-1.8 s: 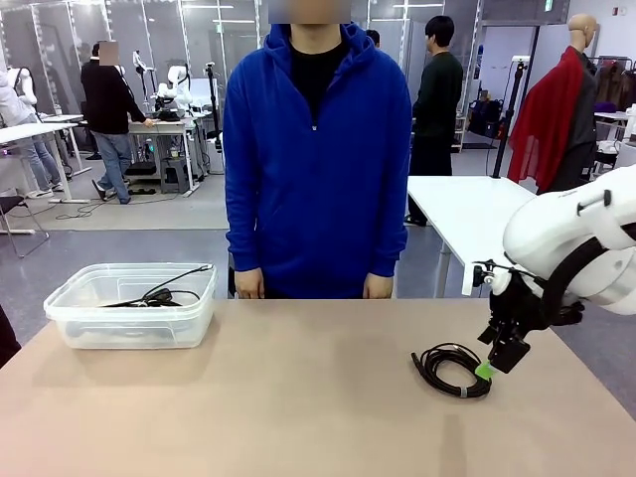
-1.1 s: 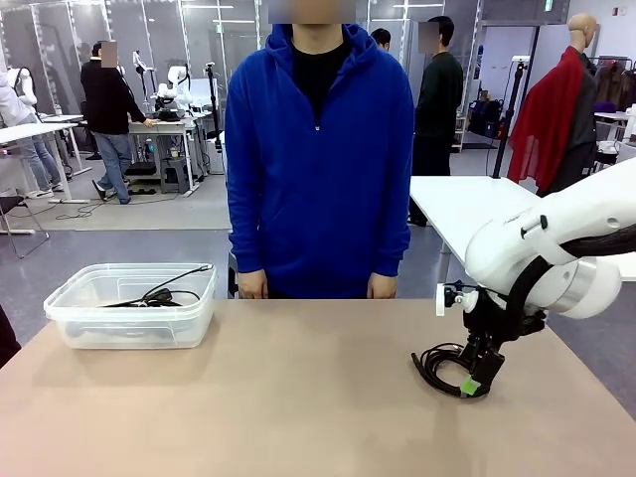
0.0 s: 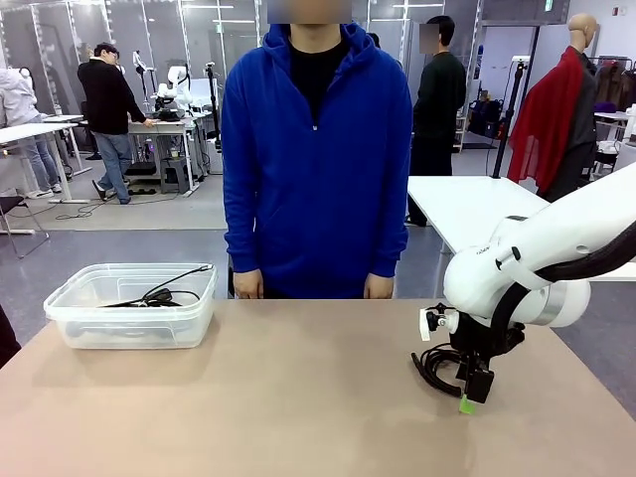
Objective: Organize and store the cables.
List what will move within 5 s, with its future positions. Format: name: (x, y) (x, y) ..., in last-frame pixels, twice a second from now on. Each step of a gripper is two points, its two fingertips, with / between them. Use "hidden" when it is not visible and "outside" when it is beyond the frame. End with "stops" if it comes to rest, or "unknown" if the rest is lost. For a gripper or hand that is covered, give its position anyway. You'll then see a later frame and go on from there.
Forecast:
coiled black cable: (453, 371) (453, 371) (454, 367) (454, 359) (450, 333) (438, 312) (398, 315) (334, 329) (297, 355) (295, 371) (297, 384)
robot's right gripper: (463, 383)/(465, 411) (464, 391)/(465, 404) (464, 394)/(464, 397) (460, 380)/(460, 385) (459, 344)/(458, 348) (441, 331)/(439, 336) (402, 335)/(400, 340) (332, 350)/(330, 356) (293, 375)/(291, 380) (295, 394)/(293, 400) (300, 404)/(297, 414)

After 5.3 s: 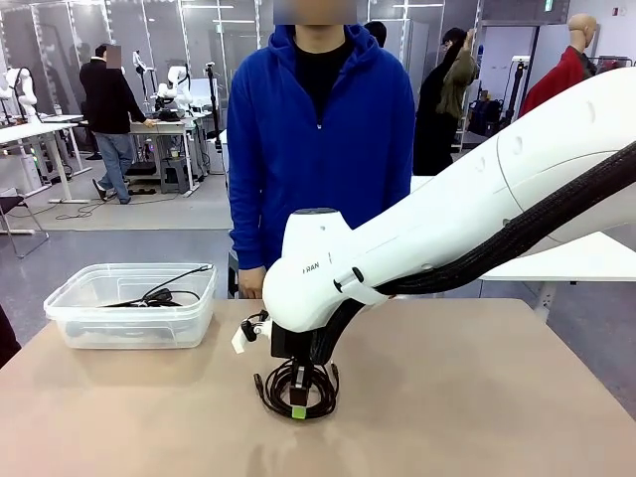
robot's left gripper: outside outside outside outside outside outside (52, 329)/(61, 299) (142, 343)/(149, 315) (184, 355)/(191, 326) (208, 374)/(215, 346) (210, 374)/(218, 346)
robot's right gripper: (302, 396)/(296, 419) (302, 385)/(294, 414) (311, 369)/(303, 404) (334, 343)/(328, 378) (384, 311)/(381, 343) (458, 293)/(462, 322) (538, 288)/(551, 315) (590, 293)/(605, 322) (614, 300)/(634, 331) (622, 304)/outside (626, 305)/outside

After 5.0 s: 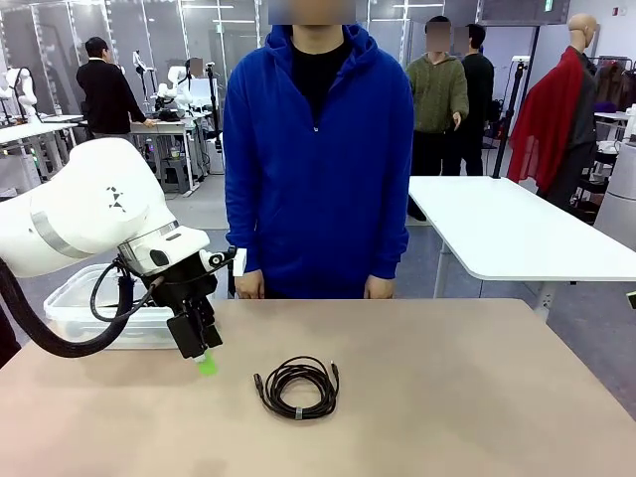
coiled black cable: (298, 388) (298, 388) (298, 388) (298, 388) (298, 388) (298, 388) (298, 387) (295, 375) (287, 334) (252, 292) (233, 267)
robot's left gripper: (210, 374)/(218, 346) (219, 386)/(229, 354) (254, 413)/(263, 375) (279, 412)/(283, 373) (294, 422)/(295, 383) (299, 427)/(299, 394) (300, 425)/(300, 404) (302, 413)/(302, 407) (296, 360)/(297, 354) (247, 307)/(250, 301) (218, 287)/(222, 282)

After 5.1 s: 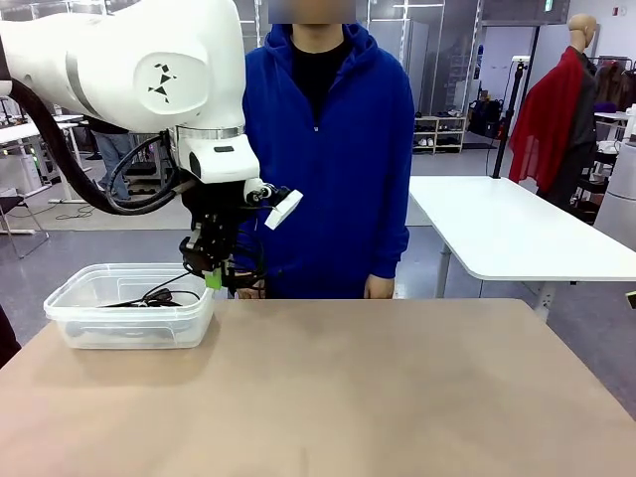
coiled black cable: (230, 262) (233, 265) (221, 263) (185, 251) (150, 239) (135, 239) (151, 256) (151, 262) (151, 265) (155, 273) (163, 284)
robot's left gripper: (215, 286)/(220, 281) (219, 290)/(224, 285) (205, 276)/(210, 271) (161, 242)/(165, 237) (122, 248)/(125, 244) (123, 256)/(124, 252) (149, 276)/(150, 272) (149, 278)/(149, 274) (150, 283)/(151, 279) (153, 291)/(154, 287) (149, 301)/(155, 282)

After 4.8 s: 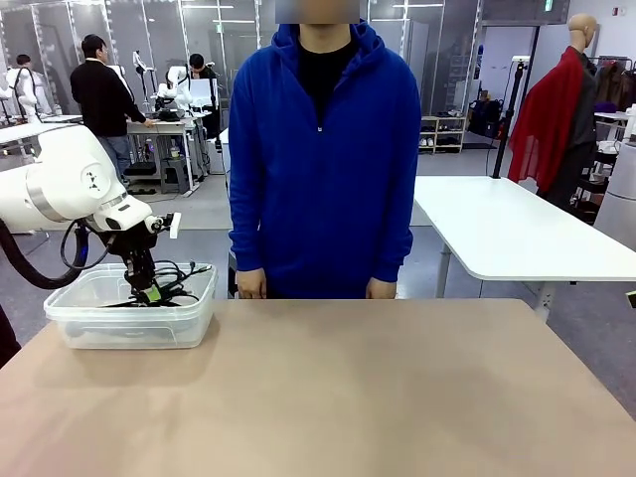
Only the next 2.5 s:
robot's left gripper: (152, 301)/(155, 287) (150, 300)/(156, 279) (146, 291)/(153, 267) stops

